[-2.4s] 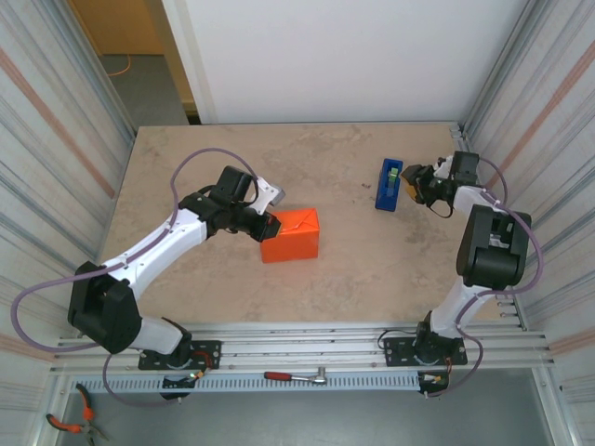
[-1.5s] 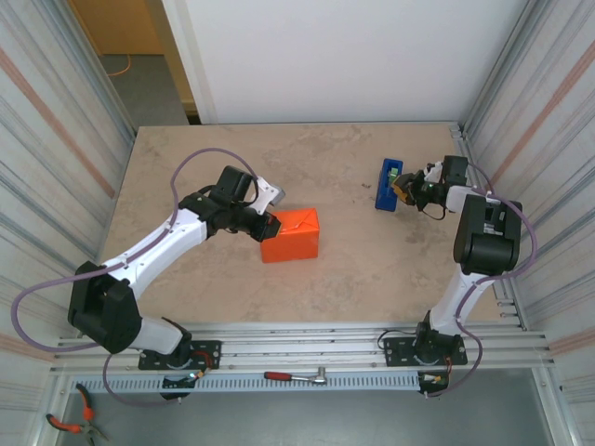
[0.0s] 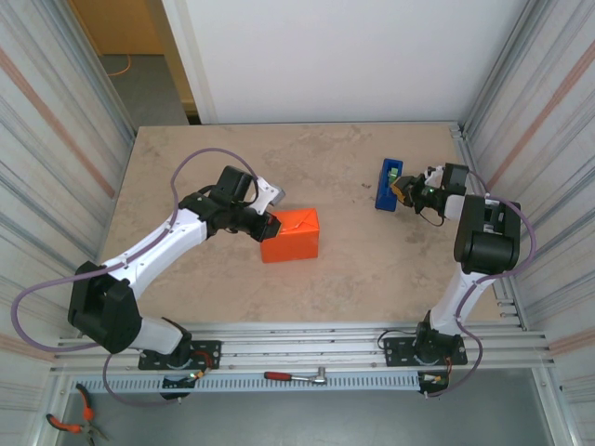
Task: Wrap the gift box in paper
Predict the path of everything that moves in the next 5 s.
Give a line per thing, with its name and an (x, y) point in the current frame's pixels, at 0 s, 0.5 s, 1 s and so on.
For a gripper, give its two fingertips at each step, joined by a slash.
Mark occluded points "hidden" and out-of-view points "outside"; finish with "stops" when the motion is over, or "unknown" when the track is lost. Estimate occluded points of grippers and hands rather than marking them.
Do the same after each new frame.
piece of clear tape: (390, 188) (390, 188) (389, 185) (387, 185) (387, 193) (388, 199) (387, 202) (385, 205) (382, 207) (380, 209) (355, 209)
robot's right gripper: (391, 184)/(392, 189) (392, 186)/(392, 188) (392, 184)/(392, 185) (389, 182)/(389, 182) (388, 193)/(388, 194) (391, 199)/(391, 200) (390, 203)/(390, 204) (389, 207)/(389, 207) (384, 205)/(384, 206) (378, 208)/(378, 209) (369, 201)/(370, 201)

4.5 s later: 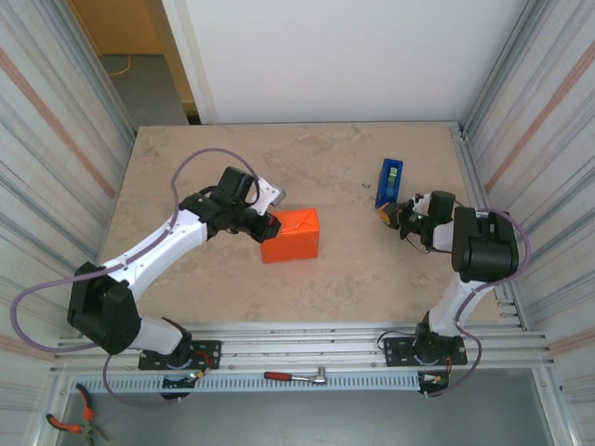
piece of clear tape: (380, 209) (355, 209) (329, 209) (312, 213) (300, 219) (292, 223) stops
robot's right gripper: (378, 209)/(378, 209) (370, 201)/(370, 201) (330, 196)/(331, 196) (315, 205)/(315, 205) (302, 214)/(302, 214) (294, 217)/(295, 217) (291, 216)/(291, 216) (290, 217)/(290, 217) (288, 219)/(289, 220) stops

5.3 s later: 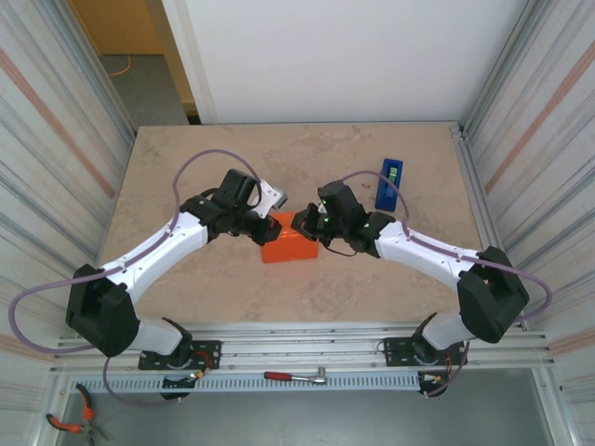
robot's left gripper: (281, 233)/(281, 233) (281, 232)/(281, 233) (279, 232)/(279, 232) (269, 209)/(269, 209) (288, 206)/(288, 206) (291, 214)/(291, 214) (291, 210)/(292, 211) (295, 210)/(295, 210) (292, 213)/(293, 213) (284, 214)/(284, 214) (280, 230)/(280, 230)

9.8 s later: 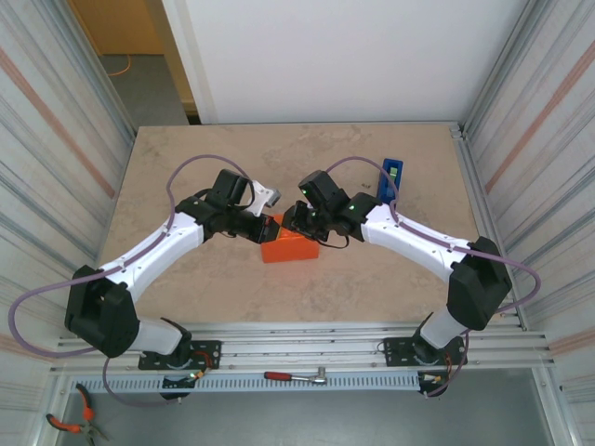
robot's right gripper: (286, 225)/(295, 229) (288, 226)/(299, 230) (300, 217)/(301, 217) (284, 215)/(285, 215) (284, 217)/(284, 217) (286, 225)/(287, 225) (286, 236)/(286, 236) (286, 240)/(287, 240) (286, 241)/(287, 241) (291, 247)/(292, 247) (287, 244)/(288, 244)

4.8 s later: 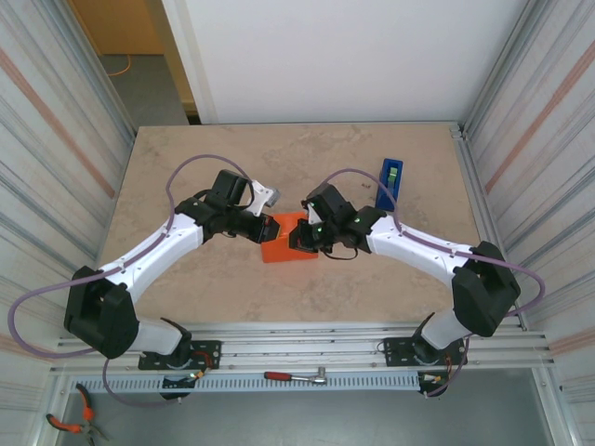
robot's left gripper: (280, 232)/(280, 232) (280, 231)/(280, 232) (280, 232)/(280, 232) (281, 219)/(286, 221) (277, 219)/(278, 219) (275, 221)/(276, 221) (274, 214)/(279, 215) (275, 209)/(280, 210) (274, 216)/(279, 217) (246, 204)/(266, 208) (231, 249)/(256, 251)
robot's right gripper: (289, 244)/(290, 244) (292, 248)/(293, 248) (304, 250)/(304, 250) (304, 240)/(305, 240) (292, 207)/(292, 207) (284, 210)/(284, 211) (288, 218)/(288, 218) (293, 244)/(294, 244) (288, 237)/(288, 237) (306, 234)/(327, 235) (332, 247)/(361, 249)

